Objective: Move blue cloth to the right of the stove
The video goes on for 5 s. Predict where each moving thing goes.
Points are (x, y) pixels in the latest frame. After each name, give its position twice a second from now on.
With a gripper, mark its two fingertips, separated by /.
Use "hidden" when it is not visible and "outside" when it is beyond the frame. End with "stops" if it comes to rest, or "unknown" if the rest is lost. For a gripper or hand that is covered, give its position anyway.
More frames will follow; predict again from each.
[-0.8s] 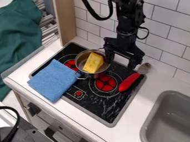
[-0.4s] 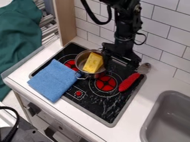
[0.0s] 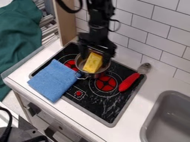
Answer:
blue cloth: (54, 80) (54, 80) (54, 80) (54, 80) (54, 81) (54, 80) (58, 86) (79, 97) (99, 108) (106, 111) (104, 107)
black robot gripper: (84, 58)/(105, 66) (69, 62)/(89, 68) (55, 65)/(74, 71) (43, 69)/(60, 75) (40, 75)/(57, 82) (39, 78)/(55, 85) (44, 83)/(61, 91) (64, 92)/(83, 101) (85, 102)/(105, 111) (89, 99)/(111, 108) (83, 88)/(105, 96)

